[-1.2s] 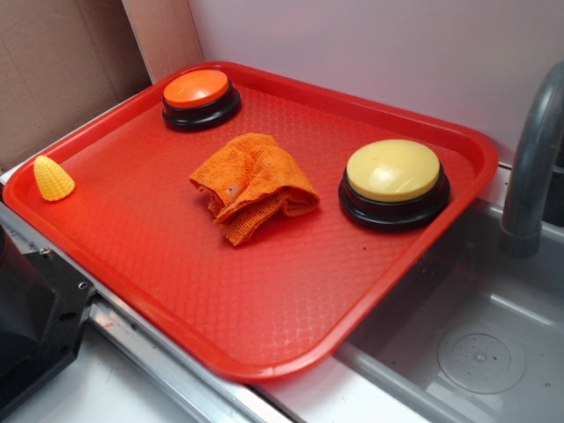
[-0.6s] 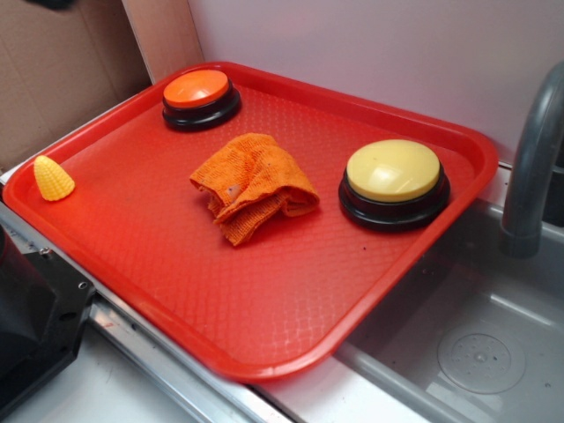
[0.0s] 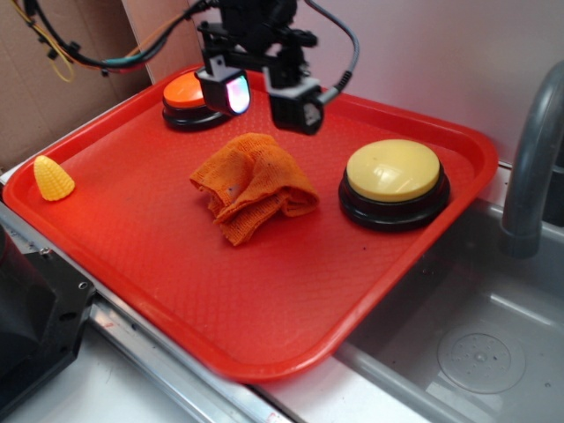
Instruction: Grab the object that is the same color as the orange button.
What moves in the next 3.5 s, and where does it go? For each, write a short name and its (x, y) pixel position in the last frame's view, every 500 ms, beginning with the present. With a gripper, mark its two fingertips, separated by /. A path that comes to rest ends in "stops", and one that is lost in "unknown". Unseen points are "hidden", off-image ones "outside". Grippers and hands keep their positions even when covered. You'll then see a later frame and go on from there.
orange cloth: (255, 185) (255, 185) (255, 185) (256, 191) (244, 199) (219, 174) (203, 128) (189, 91)
robot's right gripper: (250, 125)/(305, 140) (239, 169)/(306, 175) (241, 169)/(307, 174) (251, 197)/(316, 200) (249, 203)/(296, 208) (205, 178)/(233, 185) (194, 117)/(219, 124) (206, 72)/(229, 82)

